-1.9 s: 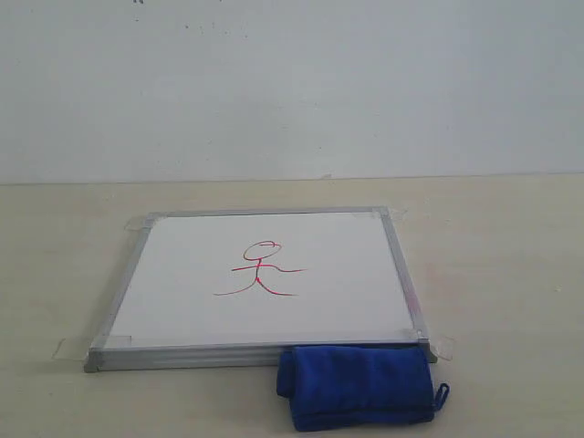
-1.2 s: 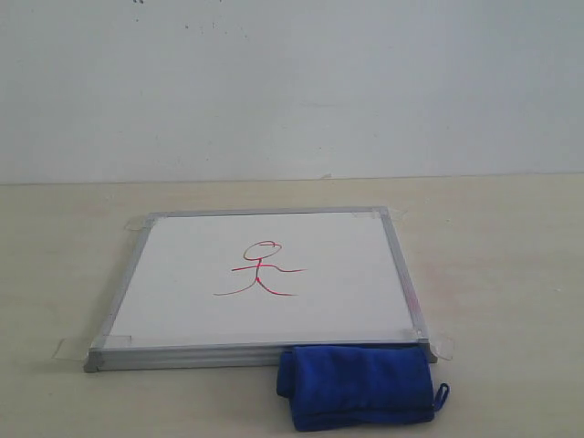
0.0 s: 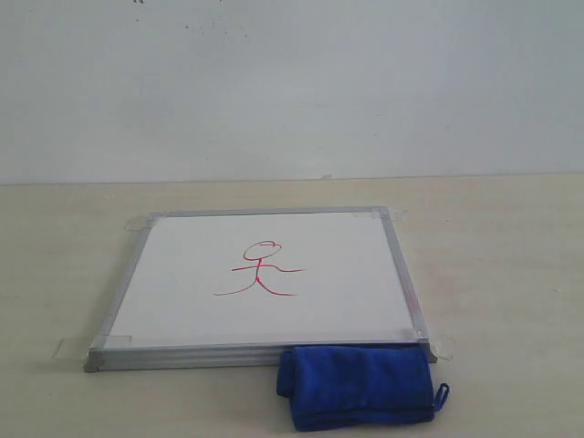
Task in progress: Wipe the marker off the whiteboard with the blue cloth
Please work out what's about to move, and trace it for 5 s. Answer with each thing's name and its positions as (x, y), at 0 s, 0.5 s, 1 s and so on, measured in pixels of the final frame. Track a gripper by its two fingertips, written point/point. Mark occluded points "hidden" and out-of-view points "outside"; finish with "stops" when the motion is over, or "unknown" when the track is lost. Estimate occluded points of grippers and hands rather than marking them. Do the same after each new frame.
blue cloth: (358, 386) (358, 386) (358, 386) (358, 386) (358, 386) (358, 386) (358, 386) (358, 386) (358, 386) (357, 386) (351, 374)
robot's right gripper: outside (488, 237)/(488, 237) (425, 322)/(425, 322) outside/(359, 406) outside/(346, 373) outside/(375, 373) outside/(342, 366) (344, 435)/(338, 364) (352, 430)/(347, 361) (351, 428)/(344, 364) (349, 408)/(347, 379)

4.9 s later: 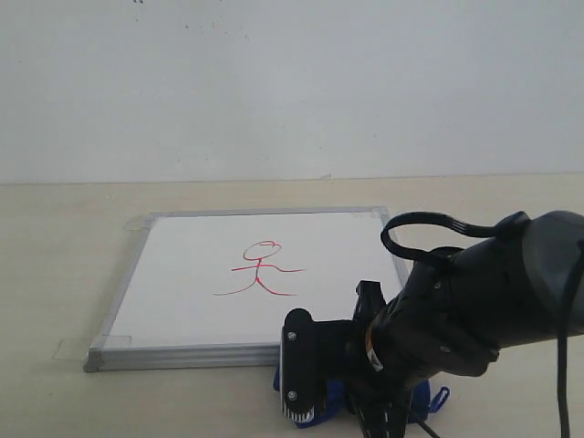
blue cloth: (355, 386) (333, 327) (312, 242) (283, 203) (267, 233) (266, 258) (245, 278) (252, 282) (257, 283) (249, 275) (242, 266)
robot's right gripper: (349, 410)/(347, 381) (332, 342)/(335, 313) (280, 235)/(301, 223) (258, 192)/(280, 191) (244, 228)/(264, 225) (241, 252)/(259, 247) (215, 276)/(234, 274) (251, 289)/(269, 281) (234, 293)/(251, 284) (292, 279)/(308, 270) (226, 262)/(244, 260)

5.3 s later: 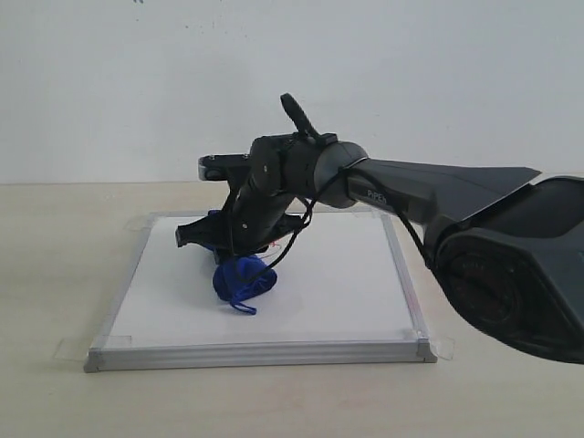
blue cloth: (237, 261) (224, 259) (212, 257) (230, 254) (249, 251) (254, 247) (234, 244) (299, 253) (250, 247) (265, 246) (296, 241)
robot's right gripper: (210, 260)/(227, 258) (268, 264)/(284, 258) (189, 254)/(206, 252) (247, 253)/(263, 247) (213, 249)/(228, 243) (236, 241)/(252, 238) (203, 245)/(220, 244) (296, 254)/(306, 240) (233, 256)/(243, 242) (236, 255)/(249, 245) (284, 249)/(297, 241)

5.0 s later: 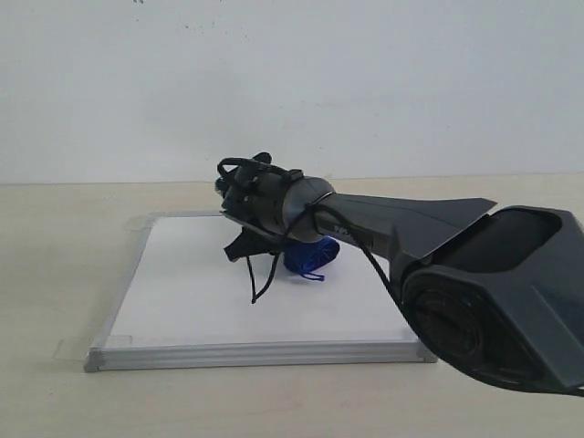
blue cloth: (296, 241) (273, 240) (230, 249) (286, 242) (310, 202) (318, 197) (314, 218) (370, 248) (460, 279) (452, 295) (449, 297)
robot's right gripper: (284, 249)/(297, 241) (235, 245)/(248, 235) (219, 255)/(231, 244) (280, 252)/(292, 241) (293, 186)/(307, 174) (300, 203)/(314, 190) (324, 271)/(338, 257) (322, 238)/(339, 228) (441, 281)/(463, 280) (420, 279)/(440, 280) (431, 290)/(451, 288)

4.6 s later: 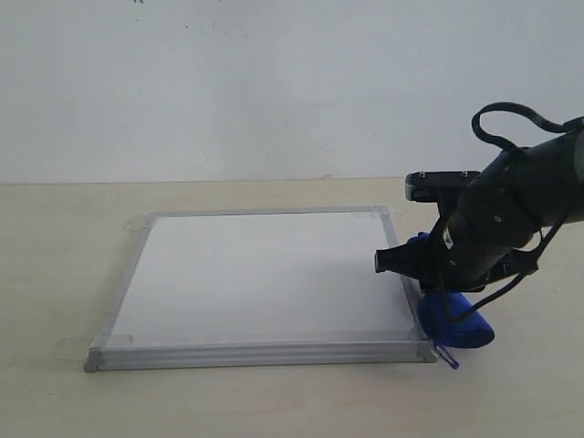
robot's right gripper: (419, 286)/(439, 286) (431, 289)/(451, 287) (426, 290)/(446, 288) (426, 292)/(446, 291) (426, 297)/(446, 295) (423, 276)/(448, 275) (448, 278)/(449, 278) (443, 261)/(443, 261) (475, 315)/(475, 315) (556, 304)/(556, 304) outside

